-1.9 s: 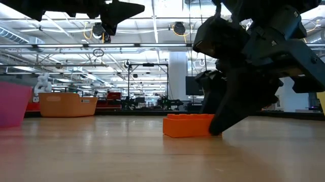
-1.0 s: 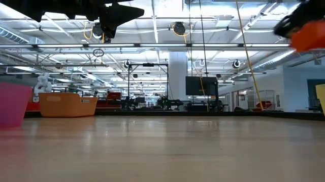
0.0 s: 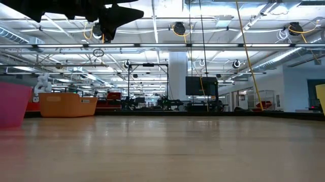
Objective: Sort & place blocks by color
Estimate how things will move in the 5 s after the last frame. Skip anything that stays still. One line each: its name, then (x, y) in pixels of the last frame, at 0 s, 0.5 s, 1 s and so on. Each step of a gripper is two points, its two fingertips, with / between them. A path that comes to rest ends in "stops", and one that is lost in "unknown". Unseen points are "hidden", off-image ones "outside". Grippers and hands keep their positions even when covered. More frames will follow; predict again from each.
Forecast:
robot's left gripper: (143, 13)/outside (143, 14)/outside (143, 14)/outside (144, 11)/outside (146, 17)/(144, 1) (147, 26)/(147, 14) (137, 29)/(137, 23) (134, 28)/(134, 28) (130, 35)/(130, 35) (127, 30)/(127, 30) (107, 42)/(107, 42)
robot's right gripper: outside outside outside (303, 33)/(302, 33) (264, 49)/(264, 49) (233, 56)/(233, 56) (225, 45)/(225, 45) (221, 38)/(221, 38) (225, 46)/(225, 46) (238, 51)/(238, 51) (244, 52)/(244, 52)

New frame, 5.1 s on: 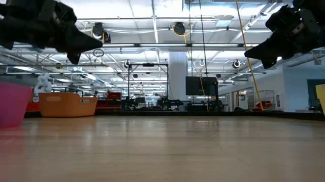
robot's left gripper: (104, 43)/(104, 43) (93, 48)/(93, 48) (88, 51)/(88, 51) (85, 49)/(85, 49) (85, 46)/(85, 46) (85, 44)/(85, 44) (81, 45)/(81, 45) stops
robot's right gripper: (245, 54)/(245, 54) (247, 61)/(247, 61) (253, 56)/(253, 56) (257, 55)/(257, 55) (254, 53)/(254, 53) (256, 52)/(256, 52) (256, 52)/(256, 52) (256, 56)/(256, 56) stops

